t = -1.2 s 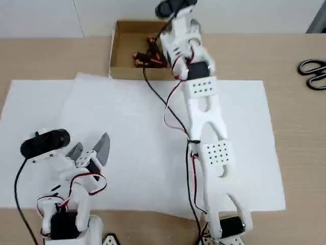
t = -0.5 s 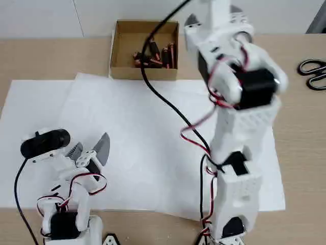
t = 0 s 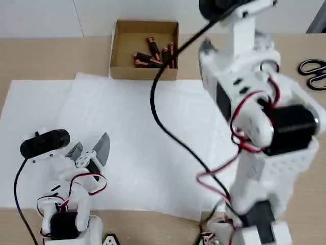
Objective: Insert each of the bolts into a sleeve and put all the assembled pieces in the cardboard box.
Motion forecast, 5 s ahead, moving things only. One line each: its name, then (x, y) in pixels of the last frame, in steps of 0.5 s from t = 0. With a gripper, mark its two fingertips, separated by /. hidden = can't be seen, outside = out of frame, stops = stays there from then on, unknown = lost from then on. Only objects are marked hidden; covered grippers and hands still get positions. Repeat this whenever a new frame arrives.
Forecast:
left gripper: (80, 142)/(106, 133) (81, 144)/(107, 135) (83, 147)/(108, 138) (85, 151)/(110, 142) stops
right gripper: (207, 38)/(256, 31) (200, 122)/(235, 117) (205, 125)/(240, 124) (205, 136)/(240, 134) (202, 150)/(237, 146) stops

